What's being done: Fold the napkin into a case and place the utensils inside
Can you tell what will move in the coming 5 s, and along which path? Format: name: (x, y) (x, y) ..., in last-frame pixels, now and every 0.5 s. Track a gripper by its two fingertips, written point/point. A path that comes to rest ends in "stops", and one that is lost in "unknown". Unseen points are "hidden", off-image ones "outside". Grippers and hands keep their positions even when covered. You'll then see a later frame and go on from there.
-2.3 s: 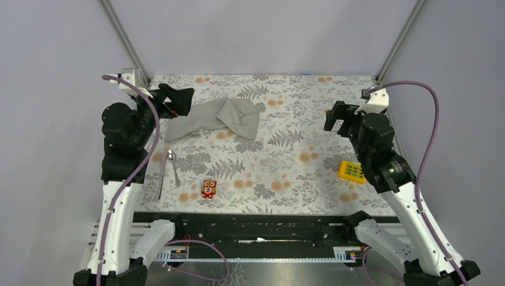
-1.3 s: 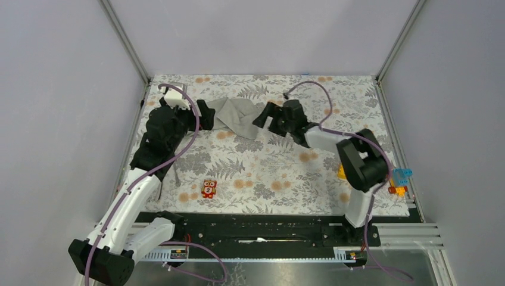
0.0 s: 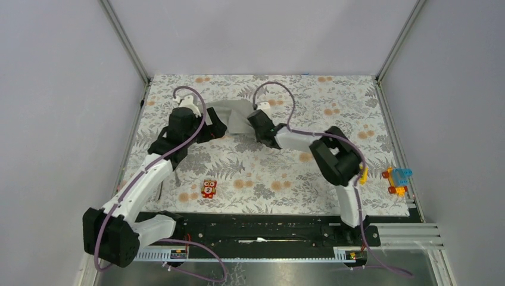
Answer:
grey cloth napkin: (220, 118) (254, 131) (252, 133) (250, 132) (252, 132) (253, 132) (255, 138) (251, 141) (246, 144) (249, 138) (253, 133)
robot's left gripper: (207, 132)/(226, 127) (226, 160)/(244, 155) (244, 162)/(265, 164) (253, 149)/(258, 149) (239, 144)/(239, 144) (231, 117)/(248, 120) (235, 156)/(249, 156) (254, 160)/(260, 159) (228, 158)/(228, 158) (246, 120)/(251, 121) (227, 128)/(239, 127)
robot's right gripper: (263, 135)/(264, 134) (305, 112)/(305, 112) (303, 119)/(303, 119) (302, 120)/(302, 120) (301, 121)/(301, 121) (301, 120)/(301, 120) (300, 122)/(300, 122) (300, 122)/(300, 122) (292, 123)/(292, 123) (293, 122)/(293, 122) (296, 122)/(296, 122)

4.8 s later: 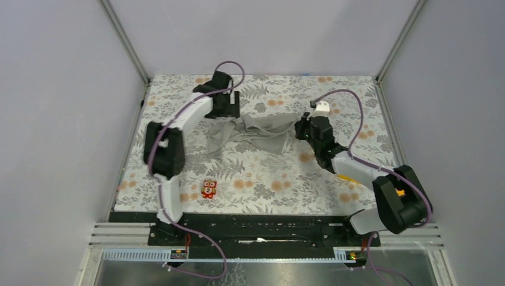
grey cloth napkin: (253, 133) (253, 134) (253, 134) (253, 134) (253, 134) (253, 134) (254, 133) (259, 128) (260, 138) (265, 155) (275, 151)
robot's left gripper: (217, 118)/(238, 117) (238, 144)/(245, 144) (241, 138)/(245, 133) (242, 137)/(244, 134) (243, 135)/(245, 131) (247, 139)/(249, 135) (247, 134)/(247, 134) (219, 102)/(219, 102) (163, 94)/(163, 94) (200, 78)/(200, 78) (211, 93)/(220, 86)
robot's right gripper: (297, 123)/(297, 123) (296, 123)/(296, 123) (297, 123)/(297, 123) (297, 123)/(297, 123) (298, 123)/(298, 123) (298, 123)/(298, 123) (298, 123)/(298, 123) (315, 107)/(315, 107) (340, 109)/(340, 109) (321, 101)/(321, 101) (313, 99)/(330, 97)

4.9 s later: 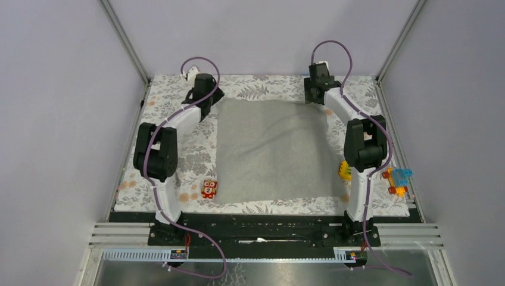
grey cloth napkin: (275, 151) (275, 149) (275, 149) (275, 140) (275, 136) (275, 136) (275, 136) (275, 136) (275, 136) (276, 133) (278, 130)
robot's left gripper: (214, 95)/(220, 90) (216, 111)/(230, 100) (229, 125)/(239, 112) (231, 112)/(239, 99) (230, 112)/(242, 102) (236, 108)/(250, 103) (237, 113)/(251, 106) (240, 97)/(250, 87) (241, 101)/(249, 90) (237, 100)/(244, 88) (238, 98)/(245, 86)
robot's right gripper: (312, 99)/(327, 98) (311, 113)/(331, 114) (298, 114)/(315, 118) (303, 98)/(317, 106) (305, 89)/(319, 97) (308, 106)/(325, 113) (314, 128)/(332, 136) (309, 88)/(326, 96) (306, 92)/(322, 99) (303, 82)/(317, 90) (299, 77)/(312, 84)

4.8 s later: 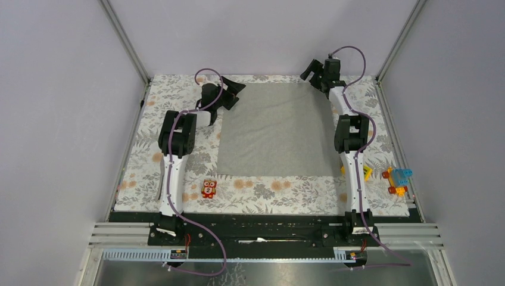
yellow toy block: (357, 170) (357, 170) (358, 171) (360, 173) (363, 174) stops
robot's left gripper: (238, 98)/(244, 85) (230, 92)/(244, 84) (239, 125)/(254, 120) (239, 146)/(252, 145) (233, 156)/(247, 155) (234, 157)/(249, 156) (232, 156)/(247, 156) (231, 155)/(246, 155) (221, 164)/(238, 158) (217, 171)/(229, 160) (219, 172)/(227, 163)
robot's right gripper: (300, 77)/(313, 85) (301, 87)/(317, 95) (320, 138)/(338, 147) (322, 146)/(340, 156) (333, 158)/(351, 169) (333, 169)/(346, 178) (334, 169)/(345, 177) (334, 171)/(338, 174) (338, 171)/(338, 171) stops

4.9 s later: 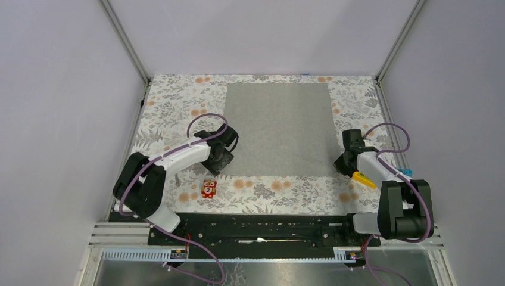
grey cloth napkin: (278, 130) (278, 130) (278, 130) (278, 130) (278, 129) (275, 124) (276, 140) (280, 150) (279, 145) (278, 141) (276, 137)
robot's left gripper: (218, 172)/(227, 163) (216, 175)/(225, 166) (217, 178)/(228, 167) (221, 178)/(228, 170) (222, 171)/(222, 171) (215, 122)/(215, 122) (168, 83)/(168, 83) (222, 83)/(222, 83) (229, 91)/(229, 91) (231, 95)/(231, 95) (228, 129)/(228, 129)
robot's right gripper: (340, 171)/(340, 171) (340, 171)/(340, 171) (340, 171)/(340, 171) (340, 170)/(340, 170) (338, 170)/(338, 170) (343, 126)/(343, 126) (406, 122)/(406, 122) (352, 97)/(352, 97) (330, 95)/(330, 95) (329, 107)/(329, 107) (332, 141)/(332, 141)

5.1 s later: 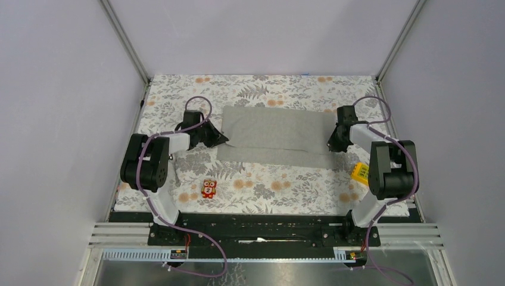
robot's left gripper: (227, 139)/(227, 139) (223, 137)/(223, 137) (223, 152)/(223, 152) (221, 153)/(221, 153) (222, 153)/(222, 153) (221, 153)/(222, 153) (218, 155)/(220, 154) (216, 158)/(221, 154) (218, 155)/(228, 150) (219, 157)/(231, 149) (233, 112)/(245, 103)
robot's right gripper: (332, 149)/(332, 149) (335, 150)/(335, 150) (333, 160)/(333, 160) (333, 162)/(333, 162) (332, 165)/(332, 165) (332, 164)/(333, 165) (332, 163)/(335, 165) (335, 159)/(338, 161) (318, 151)/(334, 158) (319, 154)/(336, 164) (305, 106)/(318, 117)

